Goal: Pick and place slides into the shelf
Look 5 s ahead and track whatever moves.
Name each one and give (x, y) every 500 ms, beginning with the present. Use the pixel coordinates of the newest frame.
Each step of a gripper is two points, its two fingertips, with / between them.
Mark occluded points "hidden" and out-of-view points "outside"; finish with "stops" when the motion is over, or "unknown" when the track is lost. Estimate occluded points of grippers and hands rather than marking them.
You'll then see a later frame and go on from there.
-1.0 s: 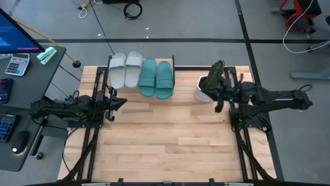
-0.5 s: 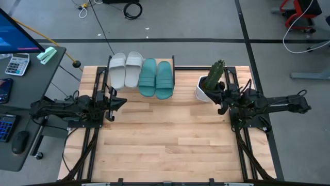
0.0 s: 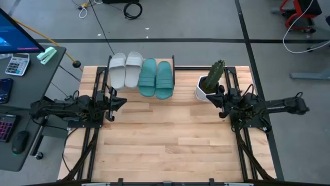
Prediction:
robot's left gripper: (127, 100)/(127, 101) (127, 99)/(127, 101) (127, 100)/(127, 100) (127, 99)/(127, 101) (127, 100)/(127, 100) (127, 100)/(127, 101) (131, 105)/(132, 106) stops
robot's right gripper: (206, 96)/(206, 96) (210, 97)/(210, 97) (210, 99)/(210, 99) (210, 102)/(210, 102) (205, 107)/(205, 107) stops

